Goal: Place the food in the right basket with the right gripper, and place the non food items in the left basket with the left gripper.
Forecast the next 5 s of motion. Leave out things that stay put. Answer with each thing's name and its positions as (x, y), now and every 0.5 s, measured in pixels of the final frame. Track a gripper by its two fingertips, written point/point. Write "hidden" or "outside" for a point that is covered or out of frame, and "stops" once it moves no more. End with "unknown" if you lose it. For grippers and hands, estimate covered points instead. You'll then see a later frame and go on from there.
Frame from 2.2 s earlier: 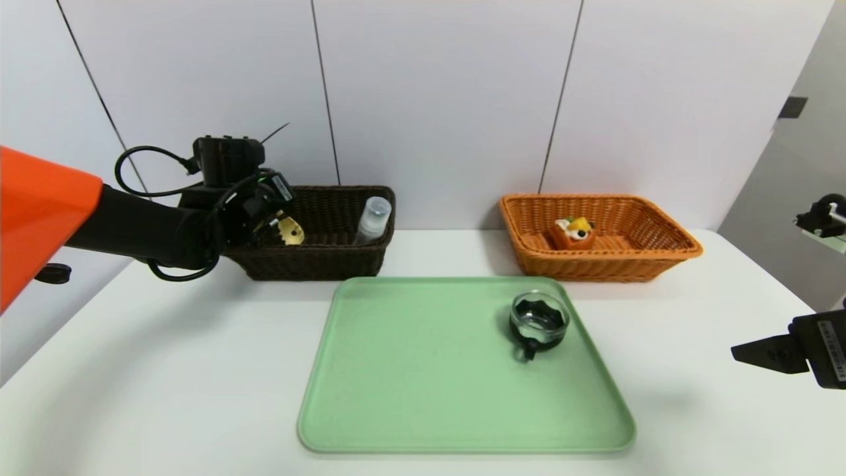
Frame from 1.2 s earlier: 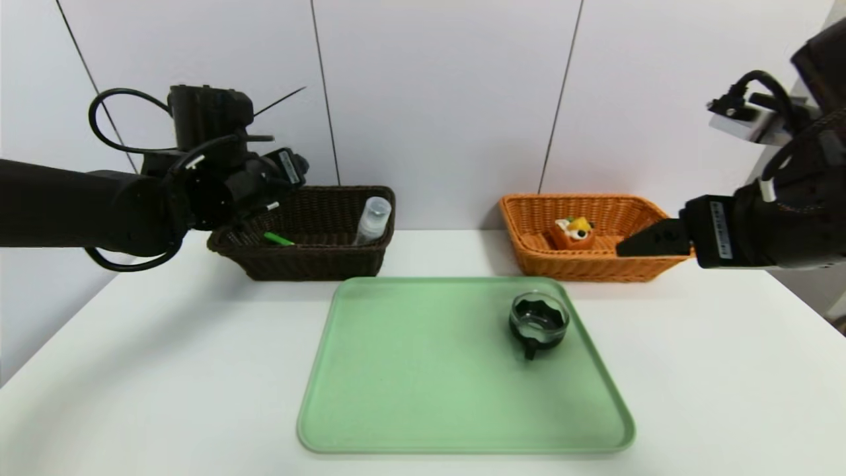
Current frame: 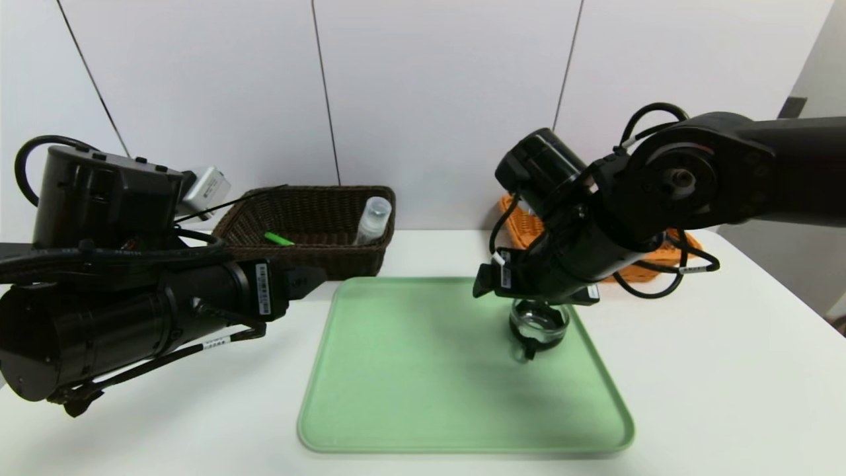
glass cup with black handle: (538, 324) (538, 324) (538, 324) (537, 324) (530, 324) (529, 315) (525, 285) (476, 233) (419, 178) (365, 129) (350, 158)
robot's left gripper: (247, 281)/(320, 273) (242, 286)/(315, 279) (240, 286)/(314, 279) (235, 284)/(309, 276) (219, 271)/(291, 258) (208, 267)/(280, 252) (205, 273)/(278, 259) (192, 308)/(267, 297) (182, 308)/(259, 301) (170, 318)/(249, 312) (169, 325)/(248, 319)
robot's right gripper: (483, 294)/(552, 299) (480, 305)/(547, 308) (474, 311)/(539, 312) (480, 314)/(530, 315) (504, 317)/(507, 317) (504, 311)/(506, 311) (498, 284)/(501, 284) (471, 217)/(475, 216) (403, 161)/(406, 160) (342, 135)/(345, 134) (315, 149)/(318, 148)

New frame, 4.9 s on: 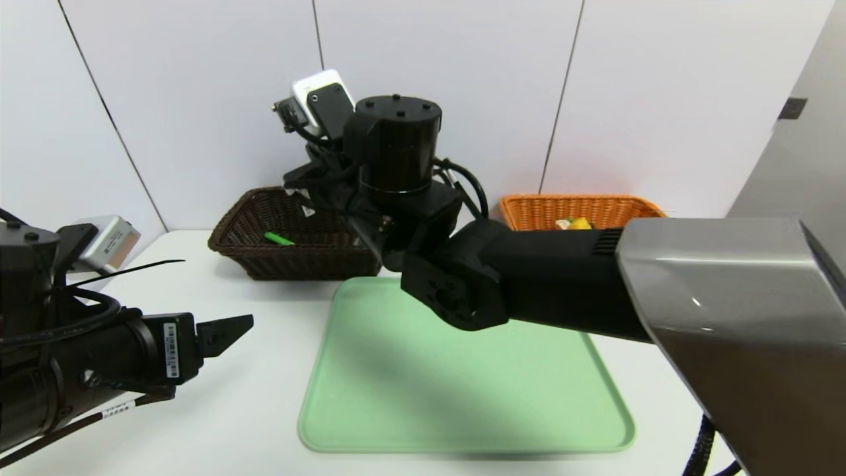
glass cup with black handle: (352, 156) (341, 170) (340, 196) (324, 214) (297, 229) stops
robot's left gripper: (168, 324)/(247, 318) (170, 329)/(249, 324) (175, 332)/(254, 329) (176, 335)/(255, 334) (175, 336)/(254, 334) (173, 290)/(253, 289) (143, 279)/(225, 276) (141, 276)/(222, 274) (121, 265)/(204, 260) (20, 291)/(119, 278) outside
robot's right gripper: (315, 144)/(318, 143) (315, 179)/(318, 178) (321, 208)/(323, 206) (327, 221)/(342, 210) (317, 219)/(355, 191) (371, 91)/(434, 61) (482, 128)/(541, 111) (504, 214)/(562, 202) (574, 215)/(627, 196) (735, 241)/(813, 223) outside

